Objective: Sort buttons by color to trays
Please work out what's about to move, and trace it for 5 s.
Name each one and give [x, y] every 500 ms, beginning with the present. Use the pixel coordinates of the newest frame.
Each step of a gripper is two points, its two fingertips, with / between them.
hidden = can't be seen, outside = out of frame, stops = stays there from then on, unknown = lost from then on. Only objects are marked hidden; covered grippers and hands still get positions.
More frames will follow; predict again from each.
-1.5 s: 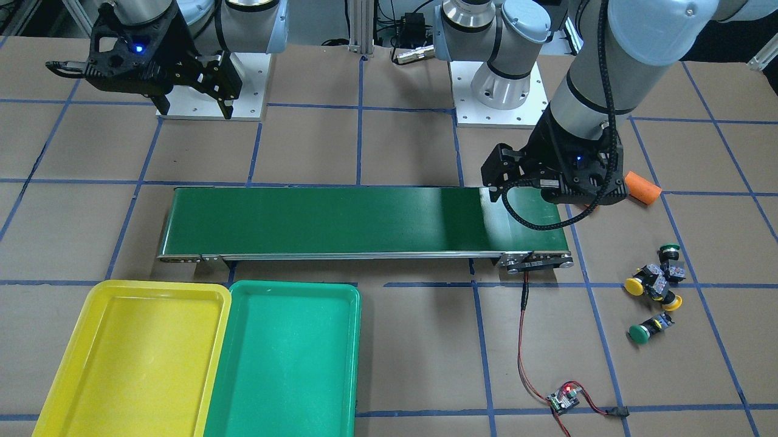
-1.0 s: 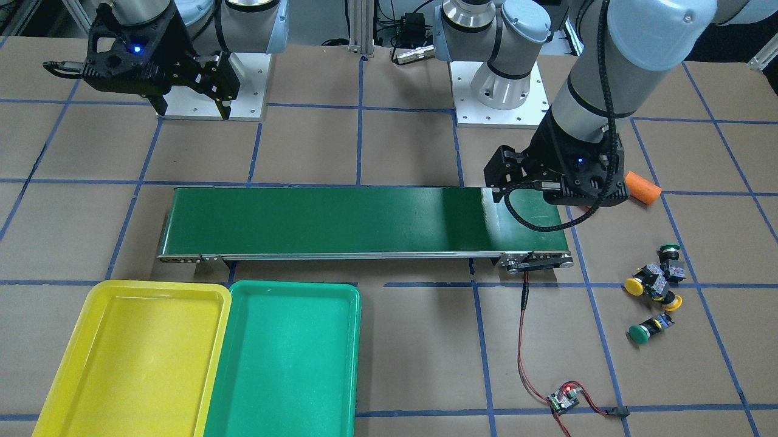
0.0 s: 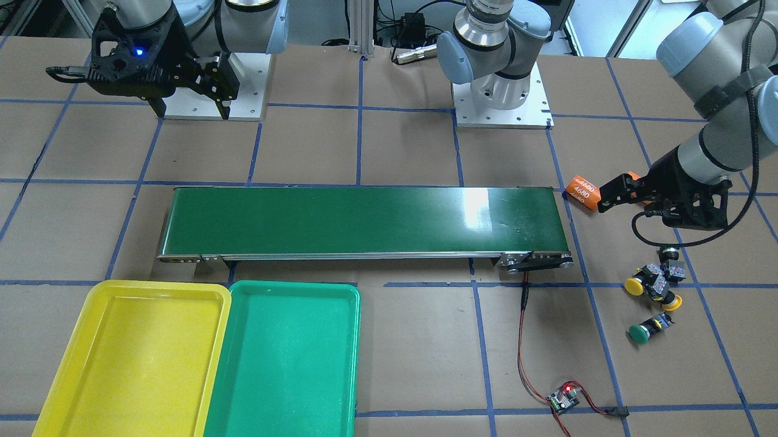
orange cylinder labelled 4680: [583, 193] [584, 193] [585, 193] [586, 192] [585, 191] [597, 192] [617, 194] [595, 199] [551, 206] [514, 213] [505, 217]
robot's left gripper: [642, 213]/[600, 208] [634, 198]/[596, 180] [615, 203]/[582, 179] [606, 198]/[574, 176] [600, 200]/[569, 178] [598, 201]/[570, 180] [625, 202]/[591, 184] [630, 210]/[588, 202] [548, 212]/[509, 209] [531, 210]/[494, 206] [545, 203]/[504, 199]
robot's right gripper: [225, 116]/[167, 113] [225, 117]/[167, 114] [226, 117]/[168, 114] [226, 117]/[168, 115] [225, 117]/[167, 114] [226, 118]/[168, 115] [225, 118]/[168, 115] [230, 122]/[174, 119] [229, 128]/[172, 126] [226, 138]/[169, 136] [230, 147]/[173, 145]

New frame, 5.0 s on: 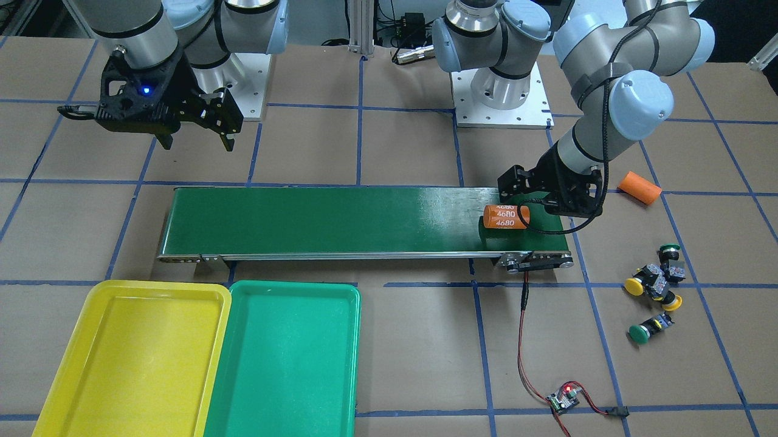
orange cylinder labelled 4680: [506, 217] [496, 217] [485, 217] [475, 217] [466, 217] [456, 217] [446, 218] [436, 218] [427, 218] [417, 218] [407, 218]
robot's left gripper: [542, 204]/[502, 200] [591, 192]/[552, 187] [662, 177]/[625, 161] [668, 185]/[633, 166] [663, 194]/[629, 174] [659, 198]/[625, 178] [660, 199]/[627, 179] [662, 196]/[630, 176] [658, 195]/[626, 175] [650, 197]/[619, 179] [651, 197]/[621, 180]
robot's right gripper: [229, 146]/[173, 144] [230, 154]/[175, 151] [229, 173]/[174, 171] [230, 178]/[176, 175] [232, 178]/[178, 175] [233, 178]/[180, 173] stops

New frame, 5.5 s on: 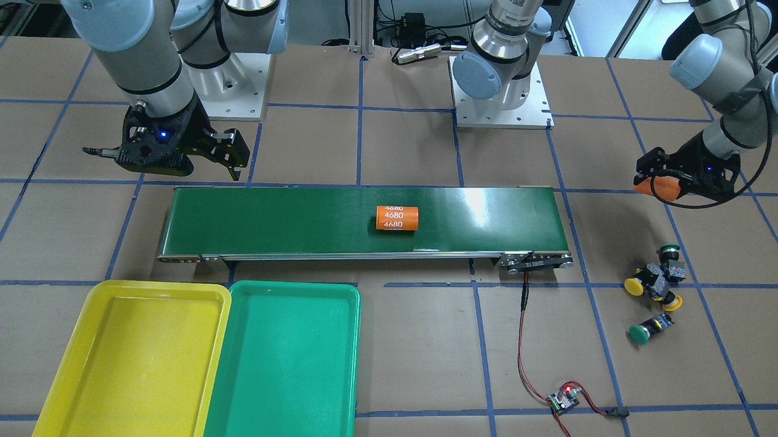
orange cylinder labelled 4680: [396, 218] [386, 218] [376, 218] [366, 218] [355, 218] [344, 218] [333, 218] [322, 218] [311, 218] [301, 218] [290, 218]
plain orange cylinder: [658, 186] [601, 198] [545, 211] [525, 214] [513, 215] [503, 214] [492, 214] [482, 214] [472, 215] [461, 215] [451, 215]
green push button: [650, 328] [650, 328] [650, 328] [650, 328] [650, 328] [650, 328] [650, 328] [650, 328] [650, 328] [649, 312] [647, 297]
robot's left gripper: [670, 196]/[635, 183] [631, 210]/[591, 207] [558, 216]/[521, 220] [536, 214]/[501, 218] [540, 216]/[504, 220] [604, 227]/[565, 231] [671, 271]/[629, 267] [681, 313]/[639, 293] [676, 326]/[637, 299] [665, 330]/[638, 310] [654, 304]/[640, 297]

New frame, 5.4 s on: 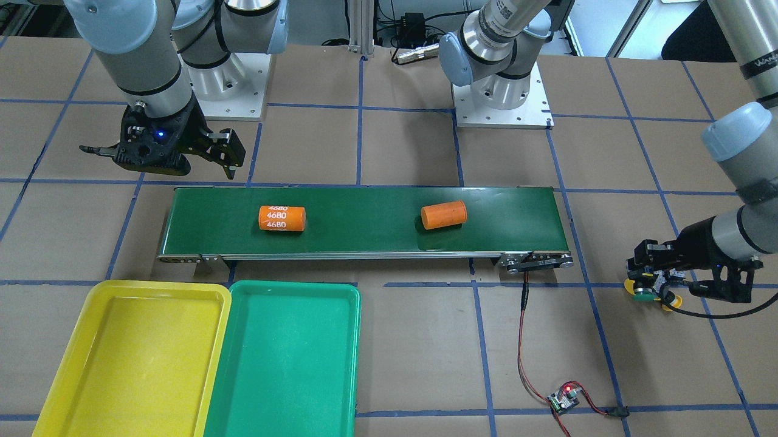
orange cylinder labelled 4680: [282, 218] [270, 218] [259, 218] [249, 218] [239, 218] [229, 218] [219, 218] [208, 218] [198, 218] [188, 218] [177, 218]
plain orange cylinder: [444, 215] [433, 215] [422, 215] [413, 215] [404, 215] [395, 215] [385, 215] [375, 215] [365, 215] [355, 215] [346, 215]
green push button: [646, 285] [590, 249] [547, 223] [525, 220] [509, 218] [498, 217] [489, 216] [479, 215] [469, 215] [460, 215] [450, 215]
robot's left gripper: [641, 267]/[627, 265] [591, 221]/[579, 223] [540, 213]/[527, 214] [520, 209]/[506, 208] [512, 204]/[499, 203] [535, 204]/[499, 202] [603, 216]/[564, 219] [663, 259]/[627, 265] [682, 275]/[654, 290] [674, 279]/[651, 300] [663, 282]/[643, 301]

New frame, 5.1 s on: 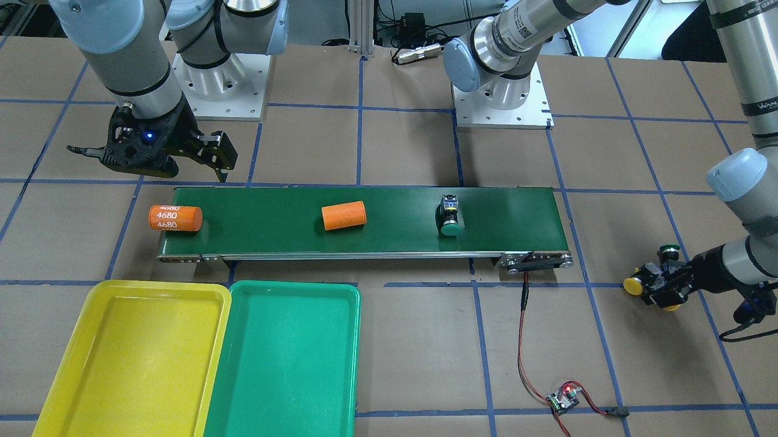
orange cylinder labelled 4680: [175, 218] [157, 223] [149, 214] [146, 202] stops
plain orange cylinder: [344, 215] [334, 215] [325, 215] [315, 215] [304, 216] [294, 216] [284, 216] [273, 216] [262, 216] [251, 216] [241, 216]
green push button: [449, 215] [440, 215] [431, 215] [422, 215] [412, 215] [403, 215] [393, 216] [383, 216] [372, 216] [362, 216] [352, 216]
yellow push button: [664, 295] [664, 279] [631, 249] [582, 221] [546, 220] [526, 220] [516, 220] [507, 219] [497, 219] [487, 220] [478, 220]
robot's left gripper: [661, 283]/[643, 300] [661, 277]/[651, 287] [634, 235]/[617, 239] [579, 210]/[560, 208] [541, 210]/[522, 205] [537, 216]/[516, 210] [574, 220]/[533, 212] [651, 255]/[608, 238] [675, 284]/[637, 260] [656, 287]/[621, 262] [646, 287]/[629, 274]
robot's right gripper: [223, 177]/[170, 171] [214, 177]/[159, 170] [213, 176]/[157, 169] [214, 177]/[159, 170] [215, 178]/[159, 171] [214, 178]/[158, 171] [214, 178]/[158, 171] [219, 185]/[165, 178] [235, 186]/[183, 180] [275, 196]/[226, 189] [316, 204]/[270, 195]

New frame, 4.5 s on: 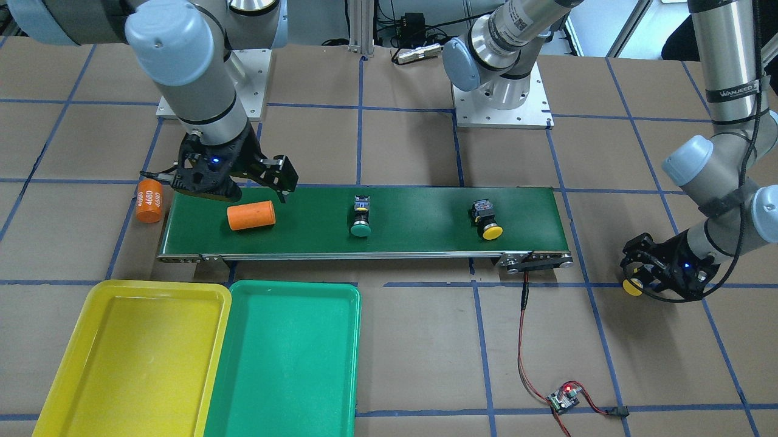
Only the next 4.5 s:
plain orange cylinder: [250, 216] [240, 216] [230, 216] [219, 216] [209, 216] [198, 216] [186, 216] [175, 216] [164, 216] [120, 251]
green push button: [361, 216] [351, 216] [340, 216] [329, 217] [318, 217] [308, 219] [300, 261] [291, 302] [282, 344] [282, 342]
yellow push button: [486, 220] [477, 220] [467, 220] [457, 220] [447, 220] [437, 220] [428, 220] [418, 221] [408, 221] [398, 221]
yellow push button: [642, 279] [640, 279] [600, 260] [557, 238] [517, 219] [503, 214] [494, 213] [484, 212] [475, 211] [465, 211]
robot's left gripper: [655, 288]/[621, 263] [645, 287]/[629, 274] [610, 262]/[593, 249] [563, 236]/[545, 234] [519, 211]/[503, 216] [515, 206]/[494, 212] [561, 217]/[522, 224] [646, 233]/[609, 240] [689, 249]/[654, 256] [697, 261]/[659, 265]
robot's right gripper: [279, 197]/[231, 190] [319, 204]/[273, 195] [347, 211]/[303, 202] [348, 215]/[307, 205] [335, 213]/[313, 208] [318, 215]/[302, 211] [286, 251]/[269, 246] [282, 305]/[265, 302] [294, 328]/[255, 322] [294, 318]/[246, 310]

